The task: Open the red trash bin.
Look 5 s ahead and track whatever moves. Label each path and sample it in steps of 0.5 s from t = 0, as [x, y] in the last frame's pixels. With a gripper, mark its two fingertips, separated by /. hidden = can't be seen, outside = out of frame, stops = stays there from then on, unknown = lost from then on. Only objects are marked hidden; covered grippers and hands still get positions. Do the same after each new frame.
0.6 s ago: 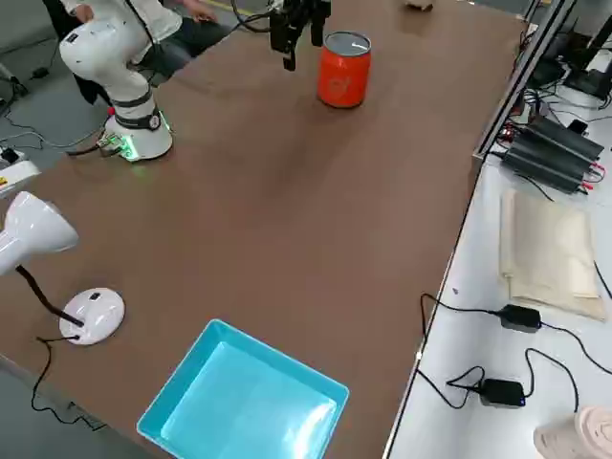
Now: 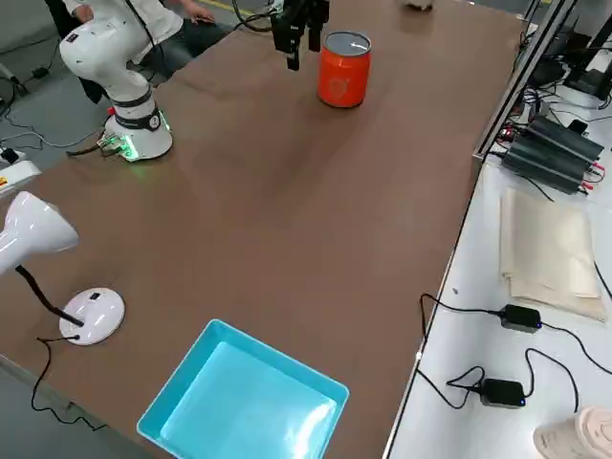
black robot gripper: [294, 69]/[315, 51] [316, 43]/[326, 30] [336, 23]/[335, 14] [349, 24]/[335, 15] [361, 25]/[335, 17] [365, 28]/[336, 19] [363, 32]/[336, 22] [361, 34]/[336, 27] [361, 35]/[333, 35] [361, 35]/[336, 40] [361, 35]/[339, 43]

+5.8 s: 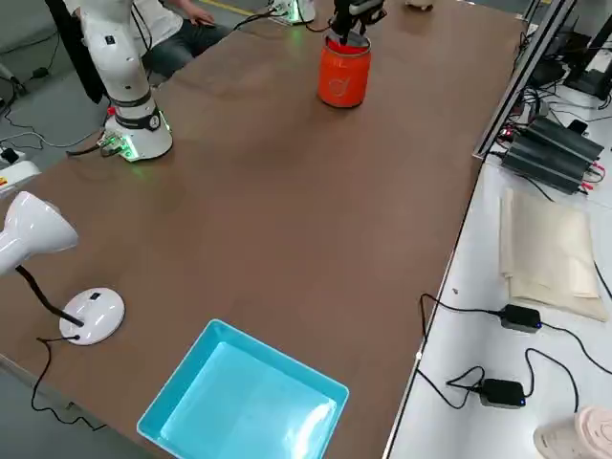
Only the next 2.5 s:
black robot gripper: [361, 35]/[342, 45] [367, 27]/[346, 37] [373, 19]/[349, 30] [355, 23]/[329, 38] [319, 35]/[293, 57] [298, 43]/[272, 68]

